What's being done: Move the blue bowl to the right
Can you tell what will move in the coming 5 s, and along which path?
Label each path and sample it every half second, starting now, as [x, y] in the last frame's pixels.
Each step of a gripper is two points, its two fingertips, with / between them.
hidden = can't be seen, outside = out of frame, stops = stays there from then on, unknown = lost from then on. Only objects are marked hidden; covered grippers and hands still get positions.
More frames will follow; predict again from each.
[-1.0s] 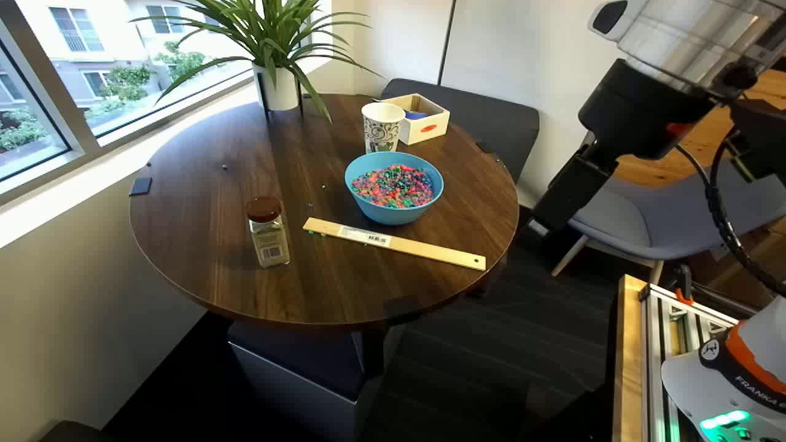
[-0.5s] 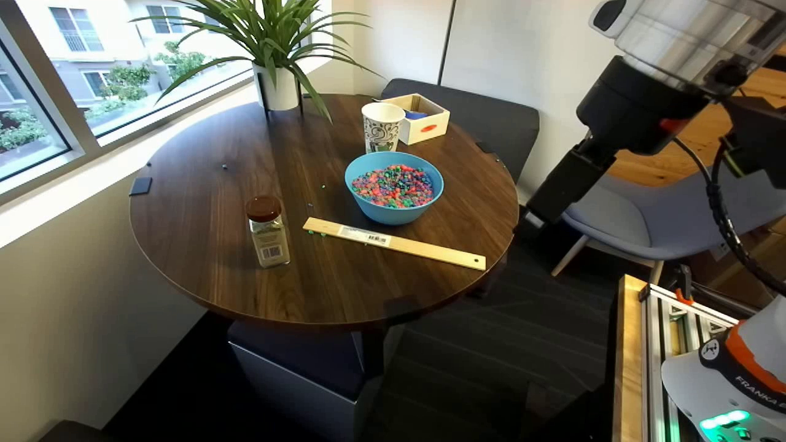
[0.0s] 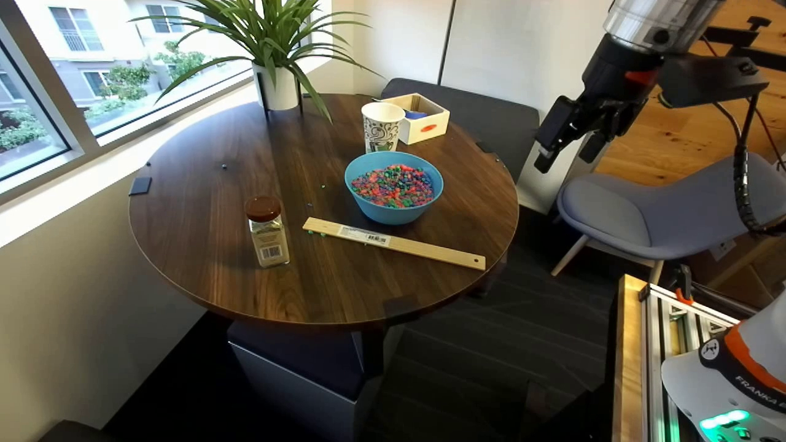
blue bowl of colorful beads: [394, 188] [394, 188] [394, 188] [394, 188] [394, 188] [393, 189] [402, 193] [437, 188] [481, 184] [487, 168] [478, 164]
gripper: [582, 159]/[542, 170] [557, 160]/[512, 158] [521, 147]/[480, 139] [479, 169]/[443, 160] [450, 177]/[426, 173] [432, 187]/[423, 186] [442, 188]/[434, 187] [476, 187]/[468, 186] [524, 178]/[516, 176] [532, 165]/[529, 163] [521, 158]/[518, 157]

